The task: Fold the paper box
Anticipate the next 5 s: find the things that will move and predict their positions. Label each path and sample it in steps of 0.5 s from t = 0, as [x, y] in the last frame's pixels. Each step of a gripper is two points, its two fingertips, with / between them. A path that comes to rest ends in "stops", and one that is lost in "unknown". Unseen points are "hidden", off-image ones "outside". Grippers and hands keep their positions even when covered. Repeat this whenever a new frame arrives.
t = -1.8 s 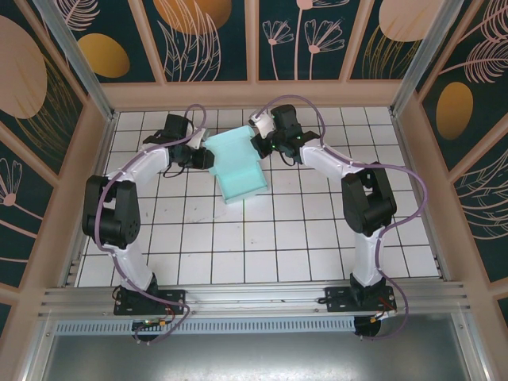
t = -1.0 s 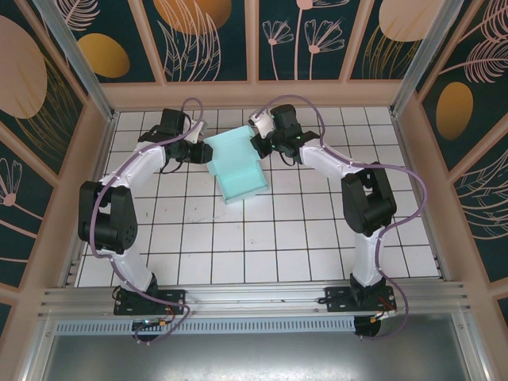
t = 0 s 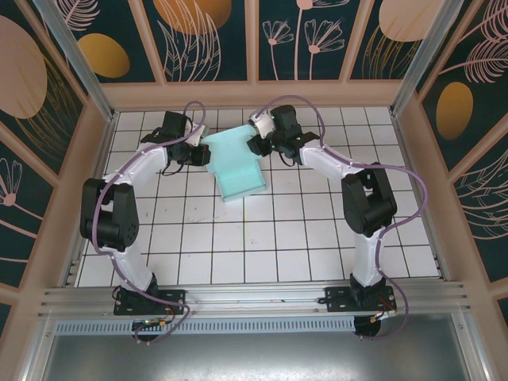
robot's right gripper: [250, 142]/[255, 138] [247, 136]/[263, 124] [253, 136]/[269, 123] [259, 143]/[264, 139] [258, 144]/[266, 138] [261, 146]/[270, 139] [269, 144]/[270, 143] [263, 144]/[269, 140] [264, 142]/[272, 137] [259, 137]/[270, 130] [260, 141]/[264, 138]

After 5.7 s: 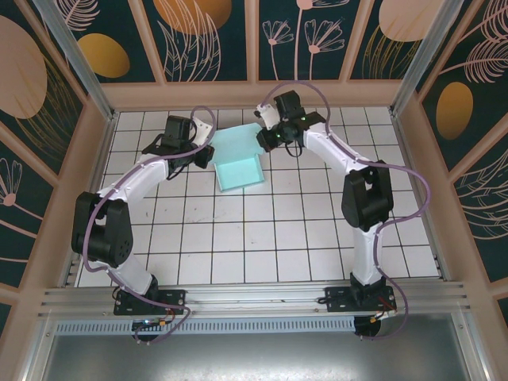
light blue paper box: [237, 158] [236, 159] [234, 160] [233, 160] [230, 171] [227, 175] [232, 167] [232, 167] [234, 166] [237, 164] [239, 160]
robot's left gripper: [211, 151]/[211, 151] [209, 147]/[209, 147] [210, 145]/[210, 145] [210, 151]/[210, 151] [210, 162]/[210, 162] [209, 164]/[209, 164] [208, 163]/[208, 163] [208, 163]/[208, 163] [210, 161]/[210, 161] [213, 157]/[213, 157] [213, 156]/[213, 156]
robot's right gripper: [260, 140]/[260, 140] [256, 144]/[256, 144] [254, 147]/[254, 147] [253, 150]/[253, 150] [253, 163]/[253, 163] [248, 168]/[255, 167] [255, 165]/[275, 164] [283, 146]/[298, 149] [277, 147]/[283, 149] [271, 152]/[280, 154] [257, 150]/[276, 140]

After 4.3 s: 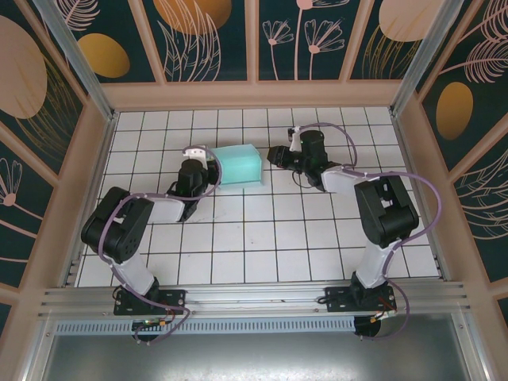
light blue paper box: [237, 166] [239, 160] [239, 158] stops
robot's left gripper: [213, 160]/[213, 160] [214, 156]/[214, 156] [213, 156]/[213, 156] [214, 156]/[214, 156] [215, 153]/[215, 153] [219, 150]/[219, 150] [223, 149]/[223, 149] [224, 154]/[224, 154] stops
robot's right gripper: [268, 153]/[272, 154] [274, 143]/[293, 139] [254, 148]/[265, 141] [258, 145]/[260, 144] [259, 139]/[259, 139] [262, 144]/[262, 144] [266, 151]/[266, 151] [266, 160]/[266, 160] [263, 162]/[269, 162] [271, 164]/[289, 162] [268, 113]/[287, 114]

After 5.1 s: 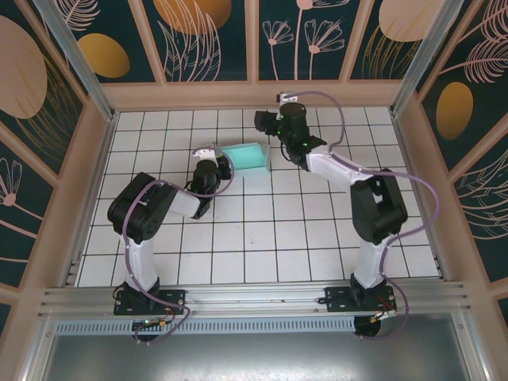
light blue paper box: [243, 158] [240, 159] [240, 159] [242, 161] [244, 163] [246, 164] [249, 166] [249, 168] [247, 167] [246, 165] [250, 160]
robot's left gripper: [223, 156]/[223, 156] [219, 163]/[222, 163] [213, 172]/[224, 171] [205, 156]/[228, 153] [214, 168]/[228, 161] [224, 168]/[230, 165] [227, 167]/[230, 166] [227, 168]/[229, 168] [224, 169]/[224, 169] [224, 170]/[224, 169] [210, 167]/[221, 162]
robot's right gripper: [261, 113]/[281, 114] [253, 139]/[273, 136] [256, 148]/[275, 145] [257, 155]/[276, 152] [261, 159]/[279, 156] [264, 154]/[281, 154] [264, 153]/[281, 154] [263, 153]/[279, 155] [260, 157]/[274, 161] [255, 154]/[263, 158] [256, 150]/[263, 154]

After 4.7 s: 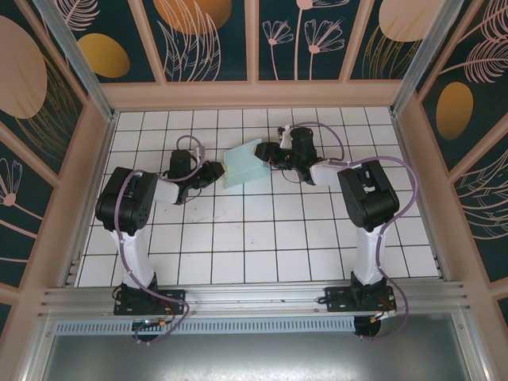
light blue paper box: [246, 164] [253, 157] [261, 153] [272, 154] [283, 156] [287, 156] [285, 156] [284, 154] [284, 152] [282, 152] [271, 156]
robot's left gripper: [222, 170]/[224, 169] [207, 155]/[228, 155] [221, 151]/[246, 169] [220, 154]/[243, 172] [228, 141]/[251, 163] [241, 154]/[256, 175] [254, 153]/[270, 172] [257, 152]/[269, 168] [260, 156]/[265, 162] [260, 157]/[263, 160] [258, 160]/[260, 164]
robot's right gripper: [255, 151]/[262, 154] [260, 146]/[267, 149] [271, 140]/[277, 145] [289, 141]/[294, 145] [298, 143]/[301, 147] [303, 143]/[306, 146] [302, 144]/[304, 149] [302, 143]/[303, 149] [301, 143]/[302, 148] [299, 143]/[301, 151] [303, 144]/[309, 154]

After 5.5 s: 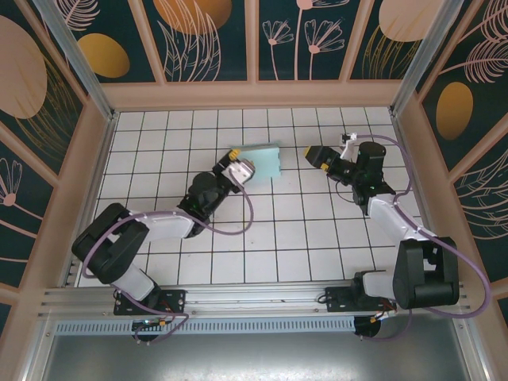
light blue paper box: [256, 162] [257, 160] [257, 162] [255, 164] [253, 166] [249, 168] [244, 170] [236, 154] [235, 144] [238, 140] [242, 136]
robot's left gripper: [240, 152]/[251, 162] [217, 133]/[235, 134] [227, 151]/[241, 149] [229, 154]/[240, 153] [230, 155]/[239, 153] [228, 156]/[232, 155] [226, 158]/[228, 157] [219, 158]/[220, 157] [218, 161]/[220, 159] [206, 140]/[222, 133] [215, 130]/[225, 127]
robot's right gripper: [306, 151]/[317, 159] [285, 144]/[304, 148] [277, 146]/[293, 147] [274, 153]/[290, 157] [269, 151]/[282, 161] [267, 153]/[280, 163] [266, 159]/[279, 169] [261, 159]/[273, 169] [261, 156]/[274, 166] [261, 132]/[276, 141] [257, 132]/[271, 141]

